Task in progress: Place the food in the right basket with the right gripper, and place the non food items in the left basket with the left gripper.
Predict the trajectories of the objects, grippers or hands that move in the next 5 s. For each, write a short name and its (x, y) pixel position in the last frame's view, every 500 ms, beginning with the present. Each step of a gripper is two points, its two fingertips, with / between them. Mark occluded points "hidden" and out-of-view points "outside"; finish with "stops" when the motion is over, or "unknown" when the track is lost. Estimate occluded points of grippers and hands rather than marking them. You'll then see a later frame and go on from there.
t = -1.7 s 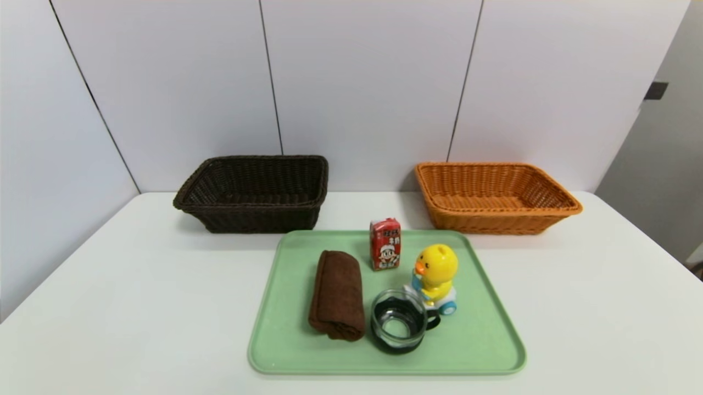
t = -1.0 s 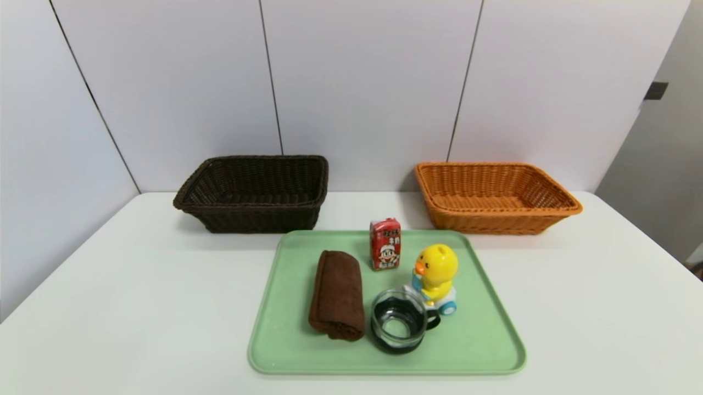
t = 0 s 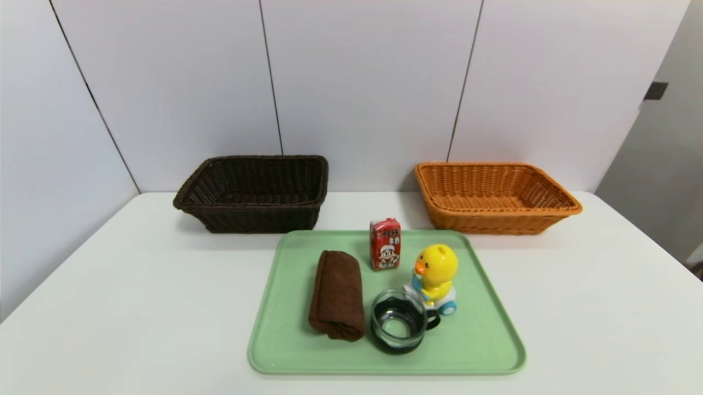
rolled brown towel: (337, 295) (337, 295) (337, 295) (337, 295) (337, 295) (337, 295) (337, 295) (337, 295) (337, 295) (335, 296) (324, 284)
robot's left gripper: outside outside outside/(69, 263) (132, 232)/(199, 218) (241, 231)/(305, 216) (289, 241)/(351, 234) (305, 254)/(365, 251) (308, 259)/(365, 260) (307, 272)/(363, 275) (313, 278)/(357, 281) (326, 273)/(340, 274)
robot's right gripper: outside outside (684, 248)/outside (622, 226)/(693, 223) (575, 226)/(641, 222) (547, 203)/(603, 196) (535, 200)/(587, 190) (538, 212)/(591, 201) (540, 216)/(593, 207) stops

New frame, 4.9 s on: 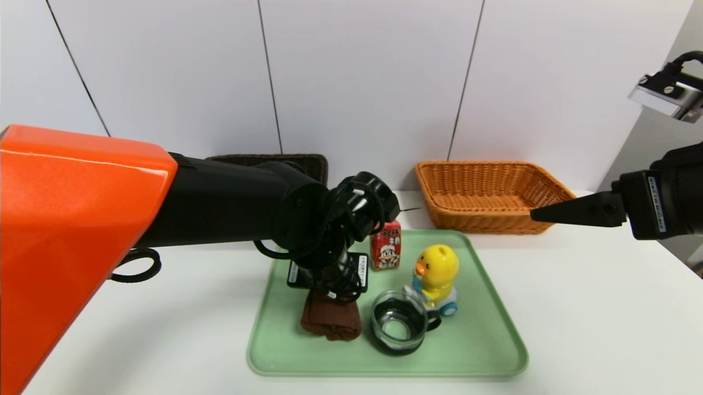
rolled brown towel: (334, 296) (298, 252) (262, 208) (226, 165) (232, 150) (239, 157) (246, 173) (250, 180) (250, 181) hidden hidden
robot's left gripper: (323, 279)/(345, 280) (308, 249)/(323, 249) (266, 186)/(281, 189) (236, 150)/(248, 156) (241, 132)/(250, 140) (253, 151)/(262, 159) (245, 146)/(268, 166) (232, 127)/(266, 151) (230, 136)/(278, 147) (281, 176)/(336, 183) (298, 189)/(355, 198)
robot's right gripper: (541, 218)/(594, 210) (546, 217)/(600, 209) (554, 217)/(608, 210) (557, 226)/(611, 218) (563, 230)/(618, 221) (564, 232)/(619, 223) (562, 239)/(617, 229) (564, 238)/(619, 230) (567, 238)/(622, 232) (568, 238)/(624, 232) (572, 241)/(627, 235)

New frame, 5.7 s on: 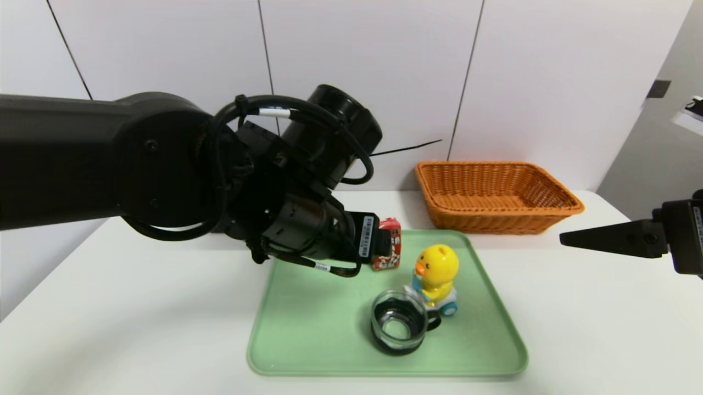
glass mug with black handle: (400, 321) (400, 321) (400, 321) (399, 324) (399, 326) (394, 330) (372, 304) (331, 233) (299, 174) (280, 167) (284, 183)
robot's left gripper: (323, 243)/(387, 250) (319, 291)/(385, 294) (331, 307)/(397, 313) (334, 315)/(398, 323) (345, 320)/(386, 326) (363, 323)/(367, 324) (348, 300)/(352, 300) (298, 222)/(302, 222) (277, 162)/(281, 163) (262, 166)/(265, 166) (264, 181)/(274, 182)
robot's right gripper: (572, 243)/(627, 237) (571, 242)/(626, 238) (570, 245)/(626, 241) (570, 245)/(626, 241) (570, 246)/(626, 242) (570, 246)/(626, 242) (571, 247)/(627, 243) (572, 246)/(628, 242) (570, 246)/(627, 243) (569, 254)/(625, 250) (570, 256)/(627, 252)

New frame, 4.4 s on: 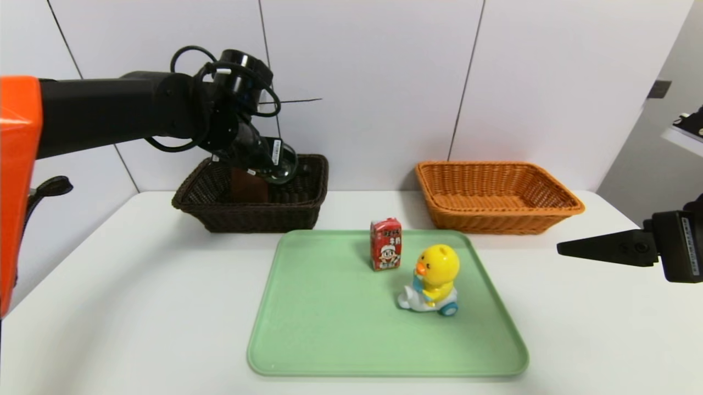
glass mug with black handle: (279, 163) (283, 180) (287, 194) (287, 194) (287, 194) hidden hidden (287, 194) stops
robot's left gripper: (262, 162)/(265, 162) (267, 179)/(271, 179) (253, 177)/(282, 178) (236, 127)/(281, 127) (297, 179)/(351, 181) (365, 254)/(427, 296) (384, 289)/(437, 360) (392, 273)/(439, 331) (396, 276)/(441, 328) (401, 274)/(444, 325) (406, 270)/(448, 320)
robot's right gripper: (569, 253)/(625, 249) (569, 256)/(626, 252) (574, 255)/(631, 251) (579, 255)/(636, 251) (579, 255)/(636, 251) (582, 255)/(641, 253) (586, 259)/(644, 256) (589, 261)/(648, 260) stops

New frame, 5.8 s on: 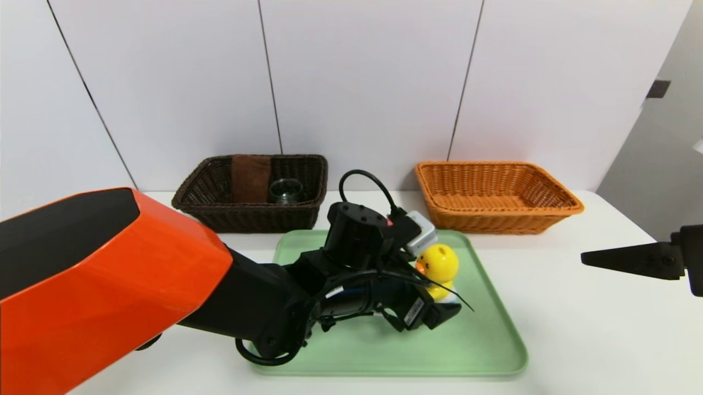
yellow toy duck on scooter: (433, 282) (433, 282) (433, 282) (433, 282) (433, 282) (433, 282) (434, 280) (445, 274) (449, 264) (449, 236) (408, 188)
robot's left gripper: (417, 260)/(459, 306) (425, 257)/(469, 301) (433, 254)/(480, 296) (428, 257)/(474, 298) (427, 254)/(473, 294) (429, 254)/(475, 293) (436, 258)/(467, 283) (446, 266)/(455, 273) (447, 260)/(456, 267) (449, 232)/(460, 238) (405, 187)/(415, 192)

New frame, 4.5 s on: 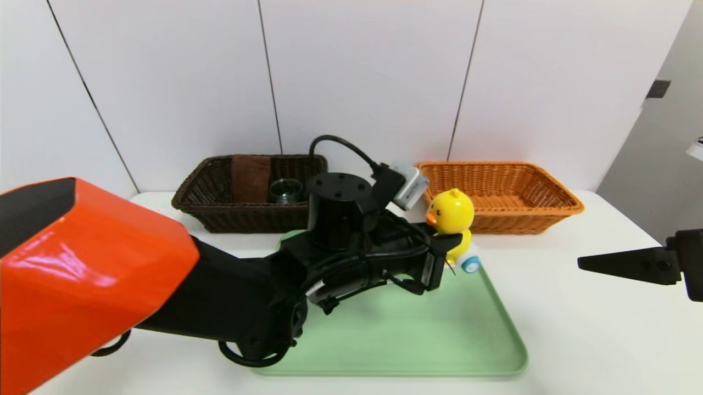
yellow toy duck on scooter: (449, 234) (400, 185) (293, 145) (266, 145) (253, 157) (243, 165) (244, 193) (245, 193) stops
robot's left gripper: (449, 229)/(460, 236) (398, 184)/(408, 188) (292, 144)/(300, 145) (265, 145)/(272, 146) (251, 157)/(258, 158) (239, 160)/(253, 161) (229, 152)/(258, 153) (216, 135)/(252, 135) (249, 170)/(288, 168) (269, 220)/(312, 234) (267, 249)/(304, 293)
robot's right gripper: (591, 268)/(649, 264) (595, 268)/(654, 264) (597, 273)/(655, 268) (595, 277)/(654, 272) (595, 278)/(654, 273) (595, 278)/(654, 274) (596, 279)/(655, 275) (599, 278)/(658, 273) (584, 254)/(643, 252) (528, 223)/(582, 220) (466, 202)/(505, 184)

